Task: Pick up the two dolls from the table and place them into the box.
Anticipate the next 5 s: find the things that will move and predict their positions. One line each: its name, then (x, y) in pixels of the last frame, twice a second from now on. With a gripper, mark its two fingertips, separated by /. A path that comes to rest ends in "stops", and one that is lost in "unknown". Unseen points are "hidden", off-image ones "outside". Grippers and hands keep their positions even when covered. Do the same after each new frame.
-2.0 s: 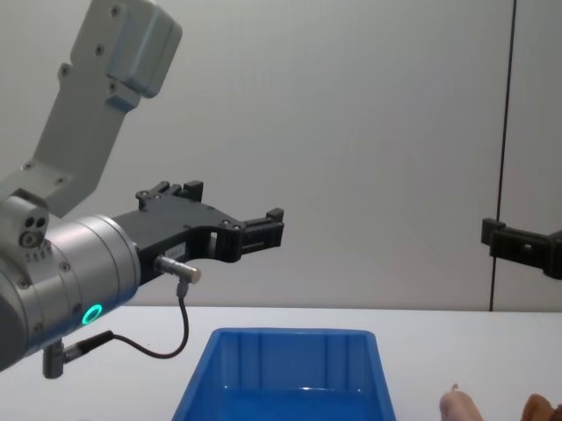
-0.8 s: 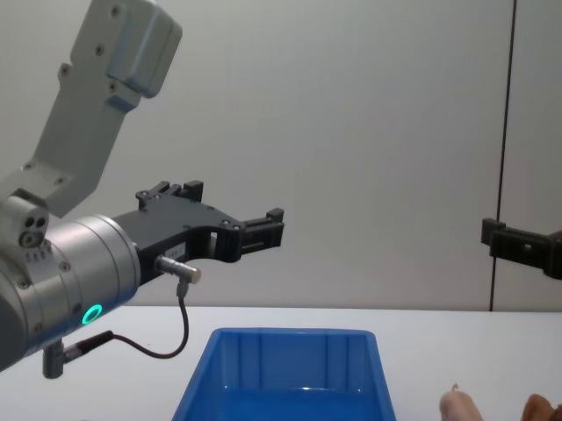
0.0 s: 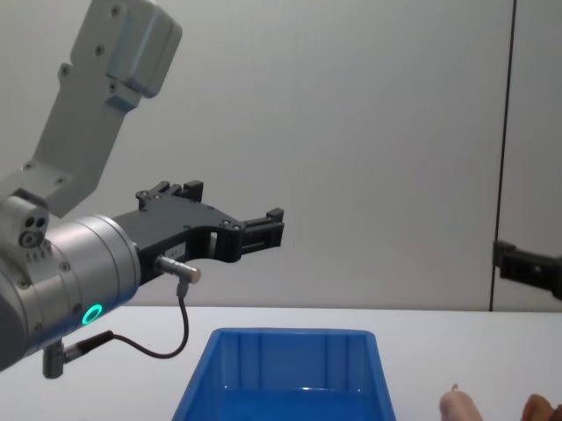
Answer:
brown toy animal: (548, 419) (548, 419) (548, 419) (548, 419) (548, 419) (548, 419) (555, 385) (522, 316) (430, 291) (344, 312) hidden
robot's right gripper: (494, 258)/outside (534, 321)/outside (538, 365)/outside (516, 402)/outside outside outside (542, 378)/outside (500, 311)/(529, 301) (412, 286)/(439, 276) (329, 308)/(355, 297) (290, 333)/(344, 309)

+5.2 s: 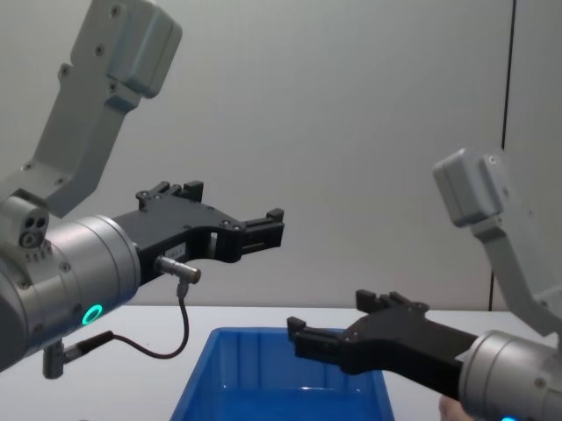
pink toy pig: (462, 416) (462, 416) (462, 416) (462, 416) (462, 416) (461, 415) (458, 414) (447, 397) (419, 342) (363, 311) (340, 367)
robot's right gripper: (292, 332)/(356, 304) (346, 325)/(416, 297) (415, 350)/(490, 323) (444, 388)/(521, 363) (434, 417)/(510, 395) outside/(491, 414) outside outside (409, 367)/(436, 359) (339, 320)/(366, 311) (277, 323)/(330, 306)

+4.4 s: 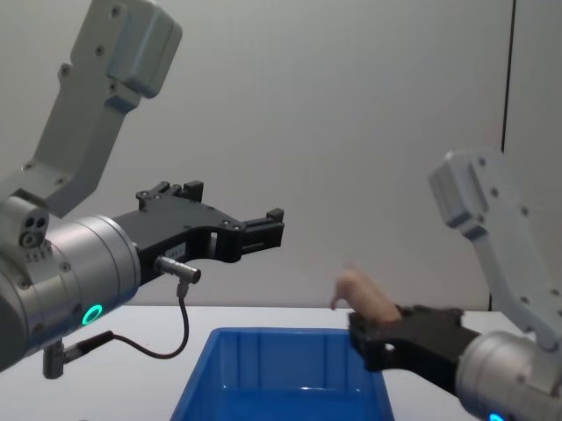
pink toy pig: (368, 300) (345, 356) (326, 400) stops
robot's left gripper: (196, 189)/(270, 215) (196, 189)/(270, 215) (196, 189)/(271, 215) (196, 189)/(270, 215) (196, 189)/(270, 215) (191, 192)/(266, 218) (156, 215)/(231, 239) (114, 271)/(189, 291) (75, 333)/(151, 352) (48, 372)/(124, 390) (47, 396)/(120, 411)
robot's right gripper: (355, 326)/(382, 317) (283, 321)/(331, 306) (283, 319)/(353, 300) (352, 295)/(427, 278) (430, 295)/(510, 281) (460, 297)/(544, 284) (470, 298)/(554, 286) stops

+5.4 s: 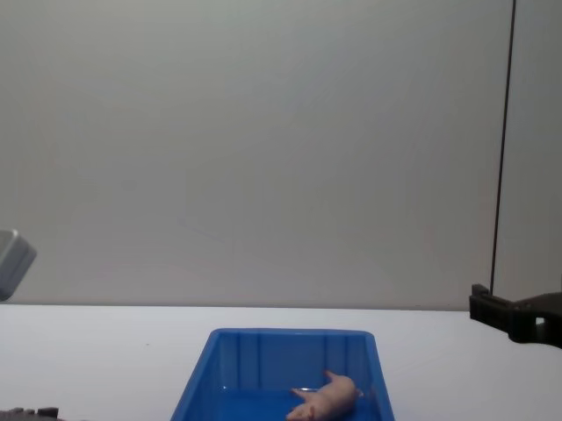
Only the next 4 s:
round blue toy: hidden hidden (97, 419) (106, 407) (140, 337) (199, 265) (251, 278) (253, 419) (263, 419)
robot's left gripper: (51, 417)/outside outside outside (94, 405)/(107, 407) (132, 313)/(140, 315) (191, 241)/(198, 244) (253, 214)/(272, 223) (295, 201)/(339, 229) (307, 197)/(359, 232)

